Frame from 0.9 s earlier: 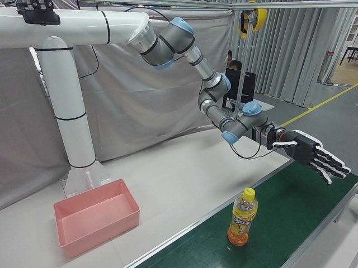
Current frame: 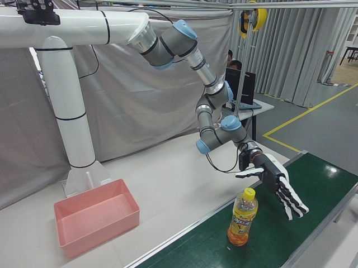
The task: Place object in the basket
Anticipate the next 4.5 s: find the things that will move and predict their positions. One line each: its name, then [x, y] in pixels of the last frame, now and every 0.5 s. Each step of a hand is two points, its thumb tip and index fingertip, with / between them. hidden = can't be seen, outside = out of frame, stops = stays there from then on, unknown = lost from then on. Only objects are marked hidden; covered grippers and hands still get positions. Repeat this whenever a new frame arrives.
iced tea bottle with yellow cap: [242, 218] [242, 218] [242, 218] [240, 219] [238, 220] [234, 215] [200, 198] [162, 195] [124, 193] [87, 191]
five-fingered robot hand: [236, 175]/[308, 210] [227, 188]/[301, 228] [225, 194]/[300, 238] [218, 200]/[275, 243] [210, 205]/[244, 248] [216, 212]/[232, 224] [183, 197]/[193, 206] [147, 187]/[153, 202] [112, 179]/[113, 200] [77, 171]/[73, 197]

